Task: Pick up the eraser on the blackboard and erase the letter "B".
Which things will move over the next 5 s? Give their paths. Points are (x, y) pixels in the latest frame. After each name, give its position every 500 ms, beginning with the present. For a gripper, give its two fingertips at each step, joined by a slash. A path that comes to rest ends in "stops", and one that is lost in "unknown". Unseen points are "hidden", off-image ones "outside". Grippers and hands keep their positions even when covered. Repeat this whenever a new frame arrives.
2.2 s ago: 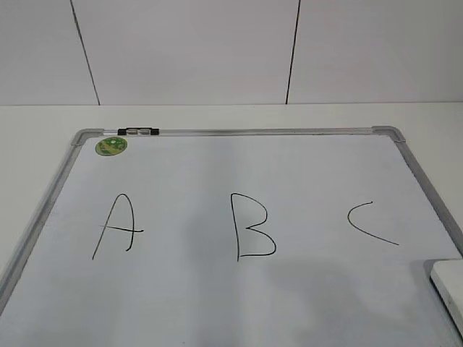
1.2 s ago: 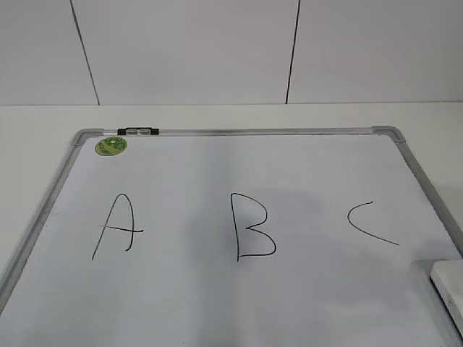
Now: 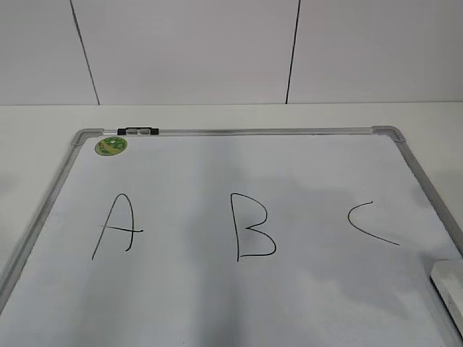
robot's left gripper: outside outside (35, 141)/(56, 142) (63, 164)/(81, 165) (79, 176)/(94, 178) (82, 180)/(92, 181) (87, 183)/(89, 184) stops
robot's right gripper: outside outside outside outside outside outside outside outside outside (450, 316)/outside (453, 318)/outside

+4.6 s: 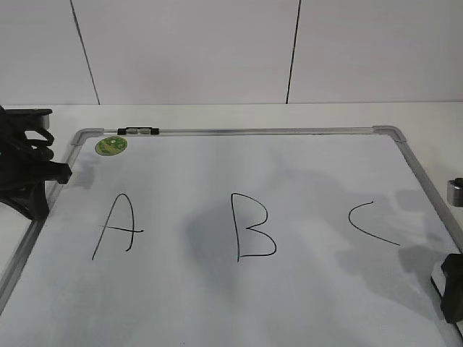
white rectangular eraser: (462, 301) (462, 301) (462, 283) (442, 254) (363, 224) (294, 205) (291, 204) (219, 240) (229, 230) (288, 219) (266, 258)
robot's right gripper: (450, 318)/outside (454, 319)/outside (460, 294)/outside (416, 243)/(459, 249) (306, 205)/(343, 197) (269, 201)/(300, 192) (262, 206)/(293, 198) (186, 246)/(219, 229) (208, 226)/(241, 214) (266, 218)/(298, 210) (242, 263)/(274, 248)

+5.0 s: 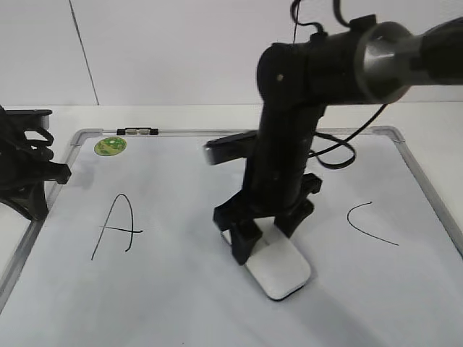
white rectangular eraser: (266, 258) (240, 280) (297, 237) (376, 209) (443, 264) (460, 285) (462, 292) (462, 298) stops
robot's right gripper: (242, 263)/(274, 248) (211, 291)/(245, 269) (261, 238)/(294, 227) (329, 191)/(367, 188) (424, 247)/outside (449, 293)/outside (452, 296)/outside (454, 312)/outside (457, 314)/outside (453, 314)/outside (454, 311)/outside

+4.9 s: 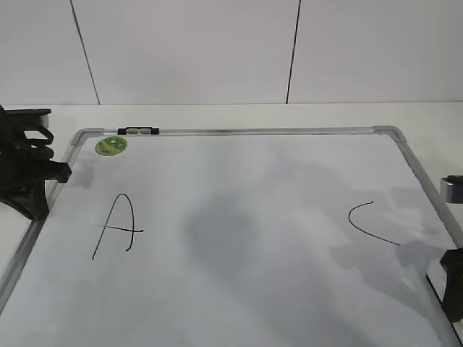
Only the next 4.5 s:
robot's left gripper: (87, 185)/(89, 185) (87, 186)/(89, 186) (77, 184)/(92, 186) (59, 149)/(78, 152) (7, 102)/(30, 104) outside outside outside stops
robot's right gripper: (452, 317)/outside (453, 260)/outside (454, 227)/outside outside outside stops

